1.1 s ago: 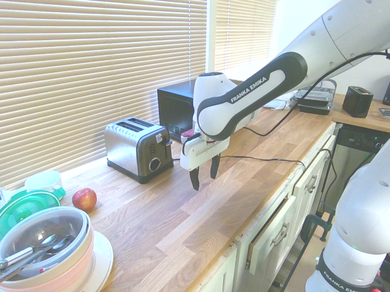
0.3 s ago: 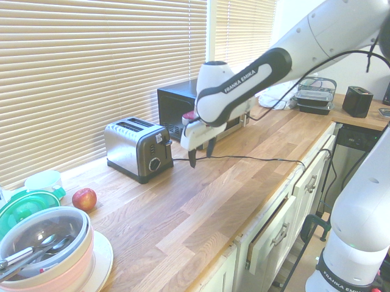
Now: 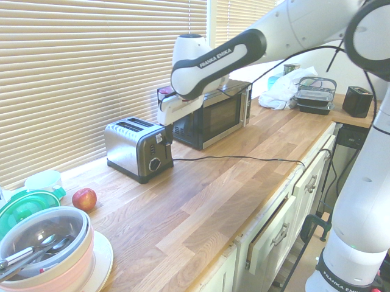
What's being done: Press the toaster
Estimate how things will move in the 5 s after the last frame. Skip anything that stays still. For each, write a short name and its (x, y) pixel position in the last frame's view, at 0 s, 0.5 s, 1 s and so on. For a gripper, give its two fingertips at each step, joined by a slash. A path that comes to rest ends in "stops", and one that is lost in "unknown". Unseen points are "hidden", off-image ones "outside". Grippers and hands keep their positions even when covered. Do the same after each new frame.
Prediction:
robot gripper: (170, 143)/(187, 133) (161, 143)/(176, 134) (160, 143)/(171, 136) (162, 143)/(169, 139) (165, 143)/(167, 142) (170, 135)/(171, 133) (169, 137)/(171, 136) (169, 142)/(171, 141) (169, 148)/(171, 147) (168, 154)/(170, 153) (179, 146)/(180, 145)

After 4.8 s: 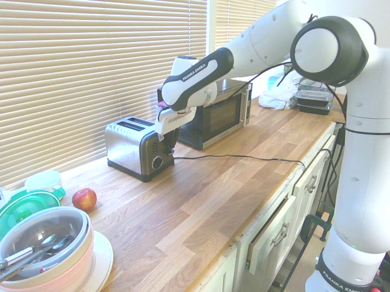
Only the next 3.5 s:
robot gripper: (170, 150)/(172, 148) (190, 142)/(192, 141) (190, 161)/(192, 160) (195, 164)/(197, 163) (200, 167)/(202, 165) (204, 170)/(206, 169) (203, 173)/(207, 169) (202, 175)/(208, 167)

